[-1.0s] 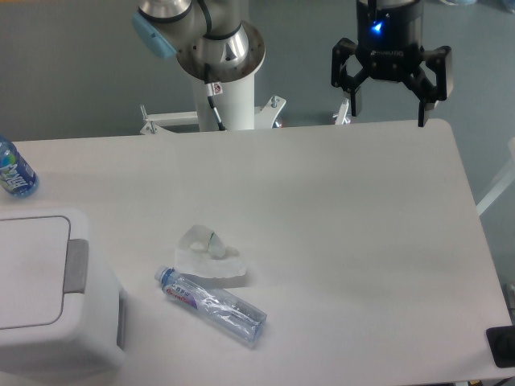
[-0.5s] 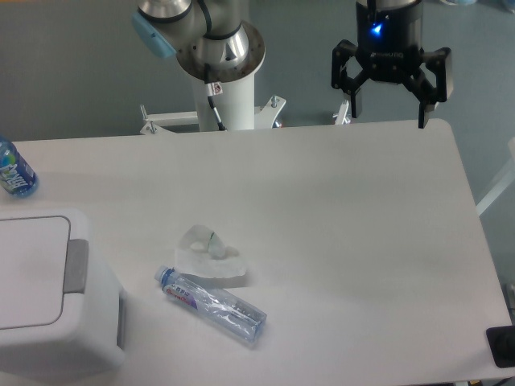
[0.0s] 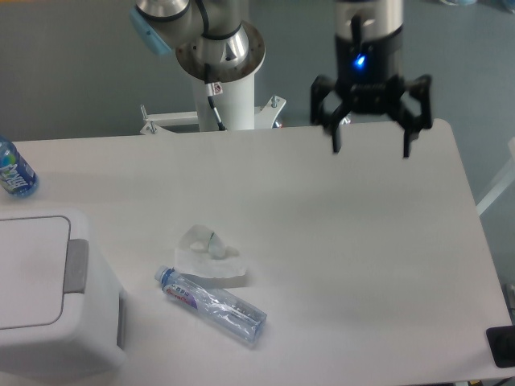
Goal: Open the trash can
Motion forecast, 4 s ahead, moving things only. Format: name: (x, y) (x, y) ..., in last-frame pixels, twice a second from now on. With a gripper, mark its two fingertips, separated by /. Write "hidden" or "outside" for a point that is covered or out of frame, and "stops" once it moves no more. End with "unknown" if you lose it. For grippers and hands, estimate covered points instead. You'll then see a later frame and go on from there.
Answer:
gripper: (413, 151)/(348, 147) (341, 200)/(276, 203) (237, 249)/(170, 252) (176, 268)/(108, 267) (160, 273)/(92, 273) (157, 275)/(90, 275) (158, 276)/(91, 276) stops

